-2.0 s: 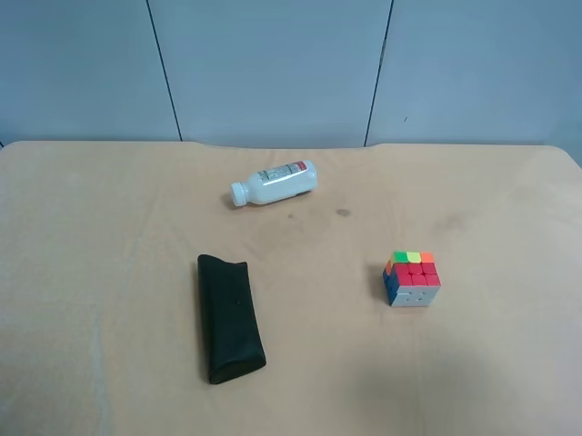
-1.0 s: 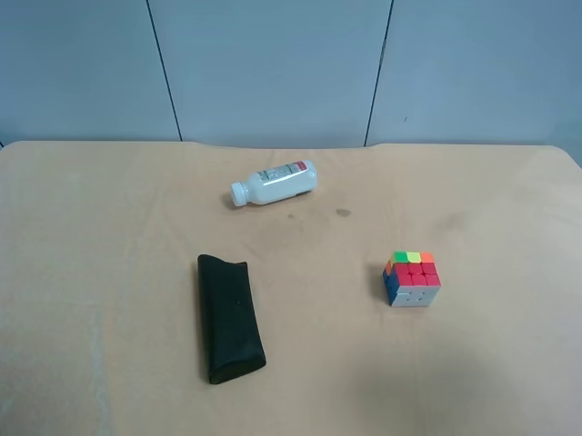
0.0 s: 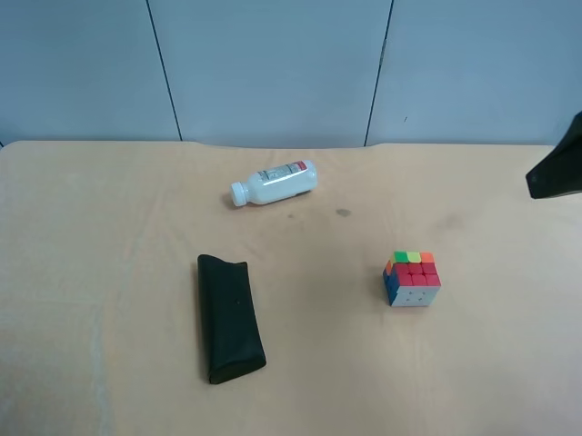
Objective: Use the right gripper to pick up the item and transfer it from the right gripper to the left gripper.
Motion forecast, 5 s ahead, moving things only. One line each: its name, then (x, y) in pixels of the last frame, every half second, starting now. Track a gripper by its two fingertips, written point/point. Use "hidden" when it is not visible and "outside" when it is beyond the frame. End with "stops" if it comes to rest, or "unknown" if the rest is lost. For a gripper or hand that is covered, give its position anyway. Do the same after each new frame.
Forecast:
multicolored Rubik's cube: (412, 279) (412, 279) (412, 279) (412, 279) (412, 279) (412, 279) (412, 279) (412, 277) (411, 263) (417, 229) (363, 211)
right gripper: (531, 193)/(580, 186) (478, 205)/(558, 198) (433, 230)/(522, 224) (401, 257)/(485, 252) (386, 270)/(463, 263) (378, 281)/(451, 271) (374, 289)/(441, 278) (386, 288)/(436, 278) (393, 272)/(437, 260) (400, 240)/(440, 223) (356, 227)/(387, 202)

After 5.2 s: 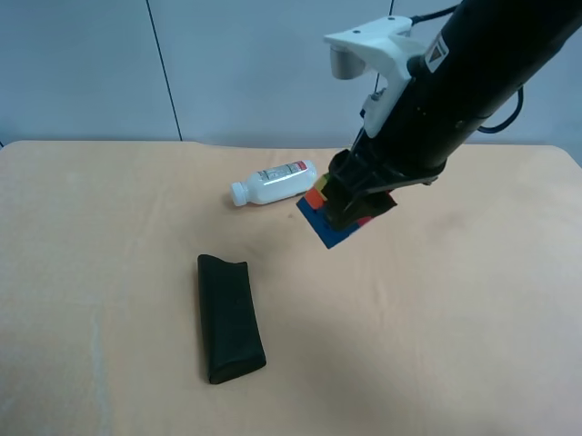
multicolored Rubik's cube: (336, 209) (294, 195) (252, 180) (211, 166) (209, 174) (206, 194) (202, 199) stops
left gripper: outside outside outside outside outside (67, 150)/(15, 198) (121, 123)/(55, 181) (163, 126)/(90, 187) (189, 140)/(116, 196) (212, 153)/(139, 205) (235, 167)/(162, 214)
right gripper: (333, 226)/(360, 198) (295, 217)/(319, 181) (257, 208)/(278, 165) (219, 199)/(236, 148) (216, 208)/(231, 156) (212, 224)/(226, 175) (206, 228)/(221, 180) (205, 225)/(219, 176) stops

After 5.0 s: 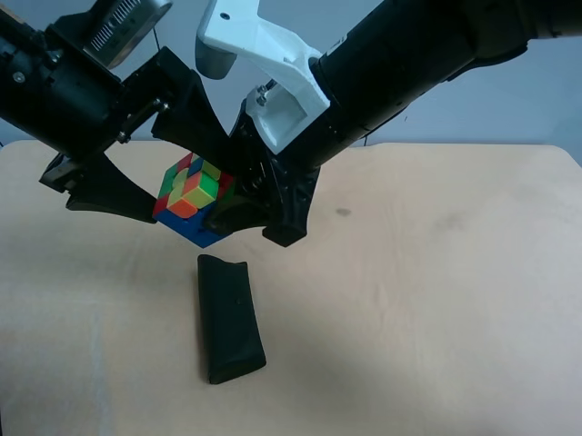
left gripper: (235, 167)/(162, 214) (239, 176)/(173, 208) (241, 183)/(182, 203) (243, 186)/(186, 201) (246, 184)/(188, 201) stops
right gripper: (205, 223)/(219, 175) (205, 223)/(219, 175) (205, 223)/(219, 175) (203, 229)/(218, 166) (223, 238)/(237, 143) (315, 253)/(326, 145) (433, 304)/(446, 187) (544, 390)/(555, 260) outside outside outside

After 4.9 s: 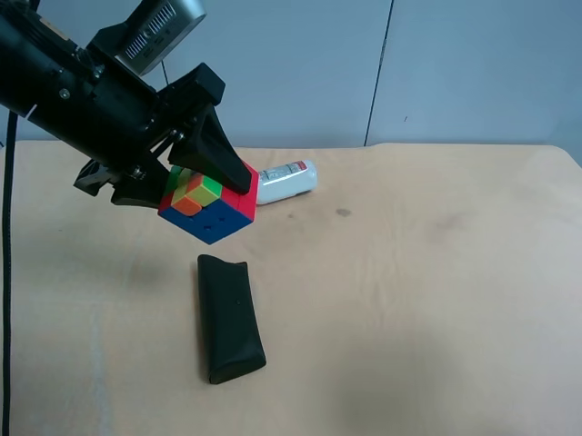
multicolored Rubik's cube: (208, 193) (203, 181) (178, 166) (91, 144) (42, 148) (30, 188) (42, 215) (44, 222) (46, 226) stops
left gripper: (248, 183)/(189, 199) (244, 173)/(182, 188) (219, 162)/(156, 174) (134, 150)/(69, 154) (78, 156)/(20, 153) (56, 192)/(7, 189) (70, 220)/(23, 215) (73, 229)/(23, 221) (67, 217)/(7, 209) (30, 185)/(0, 177) outside

